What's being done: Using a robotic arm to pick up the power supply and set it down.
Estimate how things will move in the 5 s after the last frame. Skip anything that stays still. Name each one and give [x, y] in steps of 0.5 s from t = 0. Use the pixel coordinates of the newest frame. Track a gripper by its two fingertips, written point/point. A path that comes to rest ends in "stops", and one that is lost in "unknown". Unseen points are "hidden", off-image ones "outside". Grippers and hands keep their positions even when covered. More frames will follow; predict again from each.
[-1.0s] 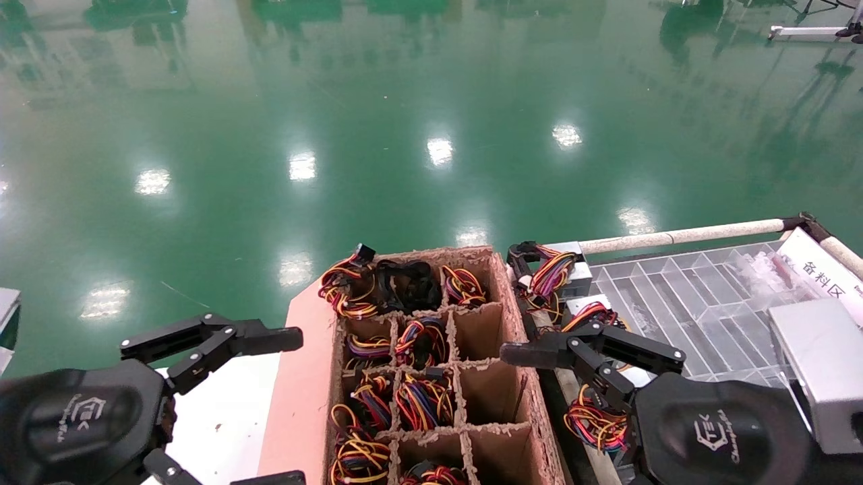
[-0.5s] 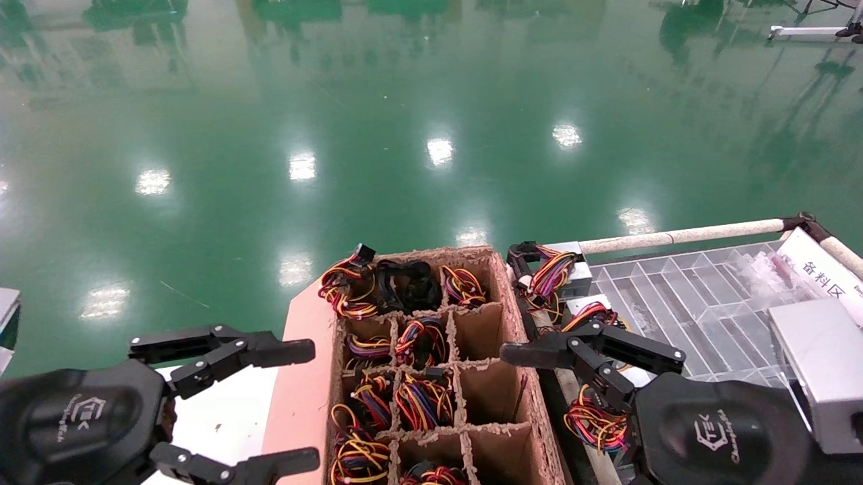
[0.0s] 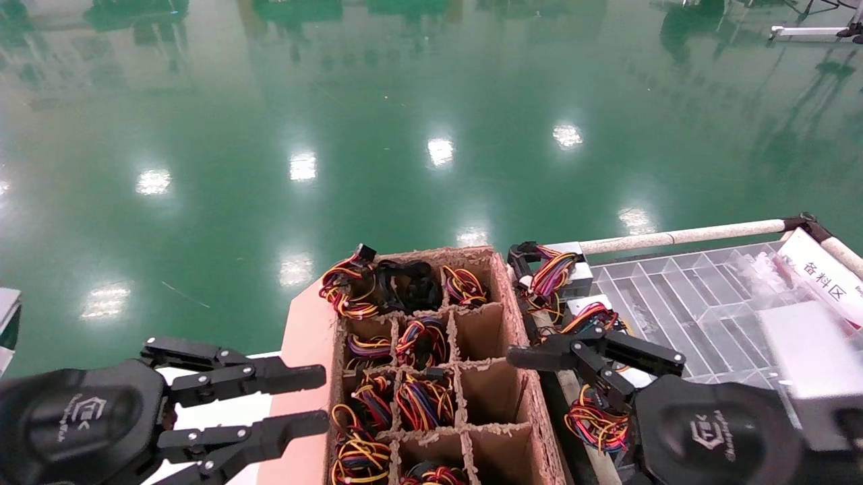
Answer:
grey power supply with coloured cables: [426, 404] [426, 404] [426, 404] [426, 404] [426, 404] [426, 404] [437, 348] [566, 189] [833, 317] [809, 458] [779, 446]
left gripper: [325, 376]/[328, 420] [325, 392]/[326, 403] [325, 392]/[326, 403] [324, 386]/[326, 409] [323, 376]/[326, 420] [322, 366]/[326, 431] [309, 346]/[313, 466] [301, 337]/[302, 482] stops
right gripper: [508, 356]/[508, 484] [507, 393]/[520, 484] [450, 376]/[441, 459] [426, 374]/[411, 439] [424, 383]/[415, 423] [422, 392]/[419, 407] [432, 274]/[431, 288] [585, 78]/[587, 94] outside outside outside

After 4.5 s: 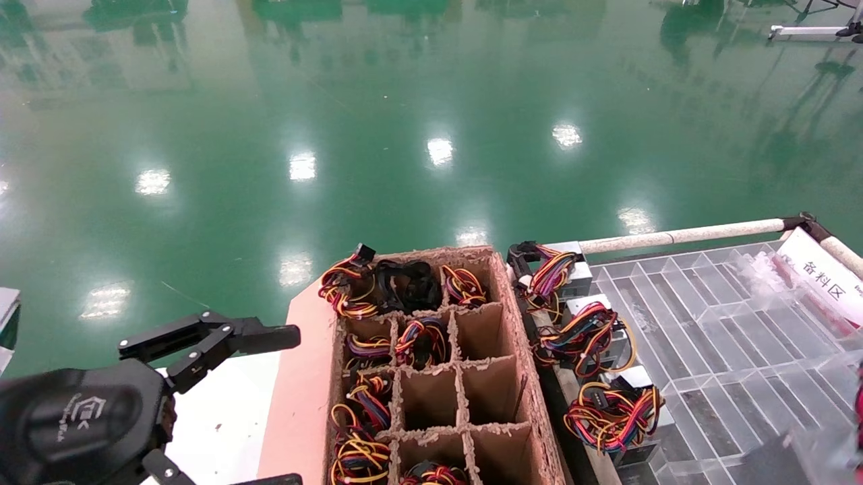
grey power supply with coloured cables: [809, 458] [779, 446] [750, 434] [721, 431] [712, 442] [705, 447] [699, 451] [700, 458] [685, 462] [663, 462] [663, 462]
right gripper: outside outside [759, 384]/[755, 396] [725, 395]/[719, 408] [731, 410]/[724, 423] [721, 424]/[715, 438] [712, 439]/[705, 453] [716, 452]/[710, 465] [732, 449]/[730, 484] [729, 428]/[742, 484] [663, 394]/[675, 484]

